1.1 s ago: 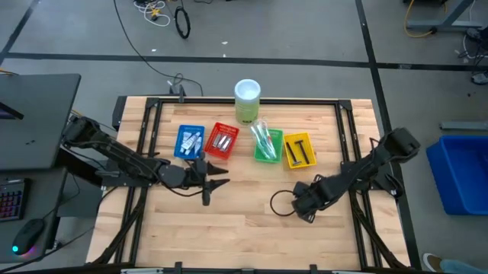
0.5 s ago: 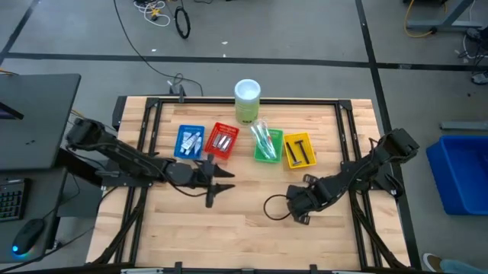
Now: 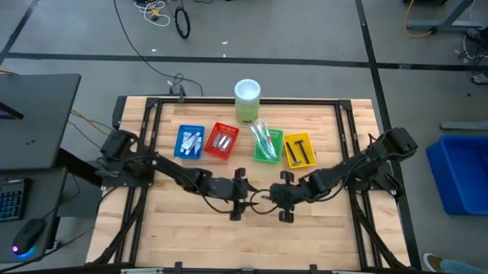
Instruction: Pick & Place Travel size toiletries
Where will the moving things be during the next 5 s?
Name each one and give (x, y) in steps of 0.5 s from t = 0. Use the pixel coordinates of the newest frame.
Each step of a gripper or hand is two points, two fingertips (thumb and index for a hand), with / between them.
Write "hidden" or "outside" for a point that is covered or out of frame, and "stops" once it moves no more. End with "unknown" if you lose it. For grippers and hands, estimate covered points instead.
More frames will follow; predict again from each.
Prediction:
small silver toiletry tube: (260, 197) (262, 199) (262, 199) (258, 202) (237, 171) hidden (226, 144) stops
human hand: outside outside outside outside outside outside outside outside outside (11, 223)/(22, 227) (25, 226)/(35, 233)
robot's left gripper: (258, 191)/(258, 203) (264, 191)/(264, 203) (261, 197)/(260, 201) (253, 199)/(253, 202) (232, 176)/(233, 179) (217, 143)/(218, 145) (220, 138)/(221, 140) (217, 140)/(218, 142) (219, 140)/(221, 143) (220, 141)/(223, 146) (210, 140)/(211, 142)
robot's right gripper: (274, 202)/(274, 199) (268, 201)/(268, 198) (268, 201)/(268, 196) (271, 202)/(272, 192) (277, 200)/(279, 191) (276, 200)/(278, 191) (276, 200)/(277, 191) (276, 200)/(277, 192) (276, 200)/(277, 191) (276, 200)/(277, 192) (293, 189)/(293, 187)

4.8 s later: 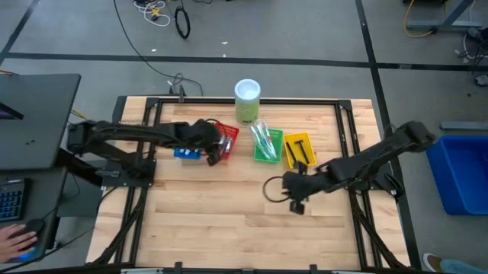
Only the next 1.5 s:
robot's left gripper: (221, 141)/(223, 146) (192, 141)/(192, 141) (184, 153)/(184, 153) (191, 160)/(191, 160)
robot's right gripper: (281, 194)/(282, 189) (308, 188)/(308, 188) (316, 175)/(316, 175) (318, 176)/(318, 176)

